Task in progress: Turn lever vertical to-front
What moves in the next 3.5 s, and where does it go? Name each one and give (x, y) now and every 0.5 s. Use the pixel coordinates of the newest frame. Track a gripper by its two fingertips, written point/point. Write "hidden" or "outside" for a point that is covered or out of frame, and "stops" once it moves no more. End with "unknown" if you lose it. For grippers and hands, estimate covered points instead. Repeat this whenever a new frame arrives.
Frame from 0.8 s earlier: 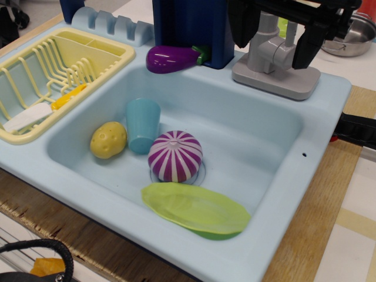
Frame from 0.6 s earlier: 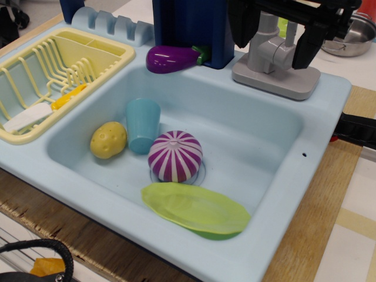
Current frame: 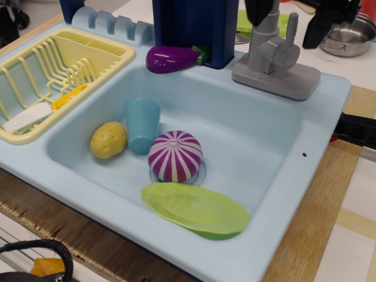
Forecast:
grey faucet lever: (288, 45) (288, 45) (288, 45) (286, 47) (282, 53) (280, 58) stops
black robot gripper: (257, 25)/(308, 48) (279, 26)/(317, 43) (282, 36)/(303, 45) (276, 46)/(291, 51) (262, 60)/(278, 65) (250, 78)/(265, 83) (219, 124)/(232, 128) (194, 160)/(205, 164)

